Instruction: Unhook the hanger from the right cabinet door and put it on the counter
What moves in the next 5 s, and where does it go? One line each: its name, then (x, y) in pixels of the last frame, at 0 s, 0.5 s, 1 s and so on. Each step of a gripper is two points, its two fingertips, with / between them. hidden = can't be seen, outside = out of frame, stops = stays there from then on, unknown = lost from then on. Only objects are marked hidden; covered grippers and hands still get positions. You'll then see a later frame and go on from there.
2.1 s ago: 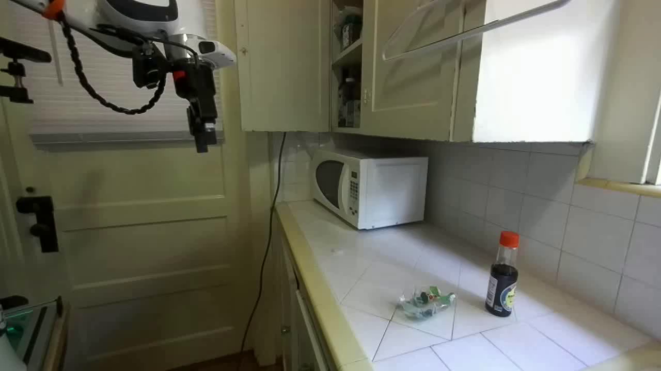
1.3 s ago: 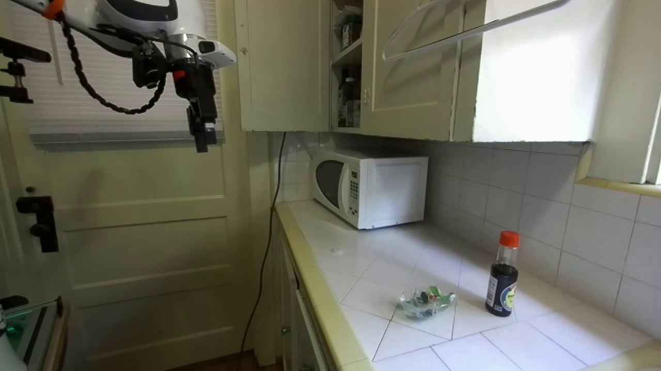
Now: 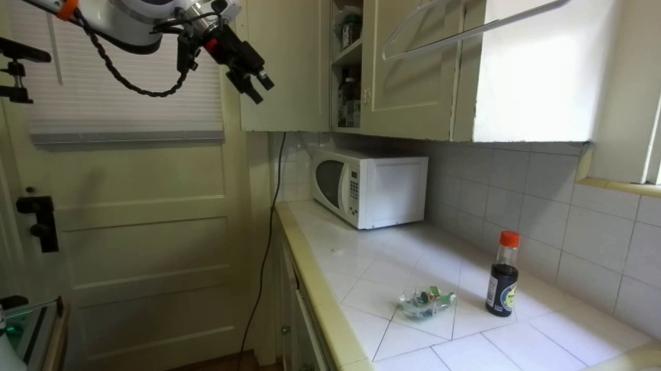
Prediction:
white plastic hanger: (467, 18) (467, 18) (467, 18) (467, 18) (467, 18) (467, 18) (467, 18) (466, 18) (458, 16) (443, 11) (436, 3)
gripper: (272, 88)/(262, 102) (323, 31)/(317, 57) (353, 7)/(349, 37) (361, 29)/(356, 54) (371, 21)/(371, 45) (373, 35)/(377, 54) (379, 30)/(386, 48) (384, 32)/(393, 49) (386, 45)/(392, 56) (377, 48)/(378, 50) (359, 19)/(361, 20)

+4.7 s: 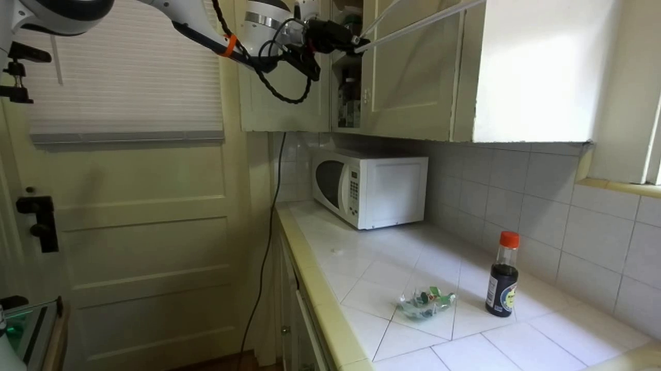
white plastic hanger: (434, 6) (428, 5) (279, 56) (361, 75) (313, 112) (376, 167) (371, 200) (379, 220) (382, 211) (384, 201) (338, 218)
gripper: (369, 42)/(370, 43) outside outside outside (337, 24)/(339, 25) (362, 78)/(363, 80) (386, 111)/(385, 112) (402, 120)/(401, 122) (389, 106)/(389, 109) (377, 112)/(377, 115) (355, 128)/(355, 130)

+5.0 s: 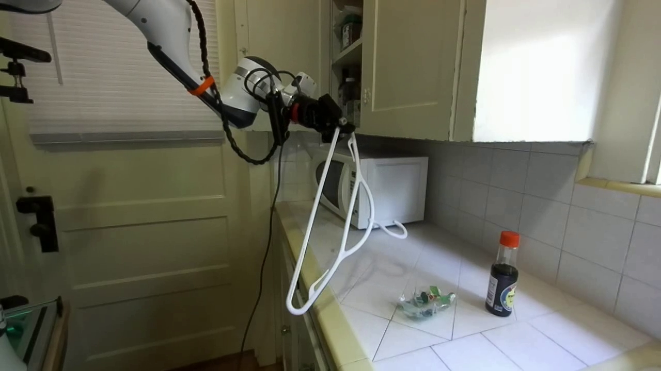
white plastic hanger: (338, 218) (347, 217) (364, 227) (378, 236) (380, 241) (378, 243) (380, 251) (383, 269) (375, 280) (374, 288) (374, 288)
clear and green plastic package: (426, 303) (426, 303) (426, 303) (426, 303) (424, 300) (420, 289) (418, 288) (420, 295) (418, 305) stops
gripper: (355, 128)/(355, 130) (355, 126)/(355, 128) (356, 149)/(356, 151) (361, 159)/(361, 161) (361, 172)/(361, 174) (358, 175)/(358, 177) (358, 188)/(358, 189) (355, 215)/(353, 216) (346, 226)/(332, 230) (334, 223)/(309, 225) (331, 205)/(304, 217)

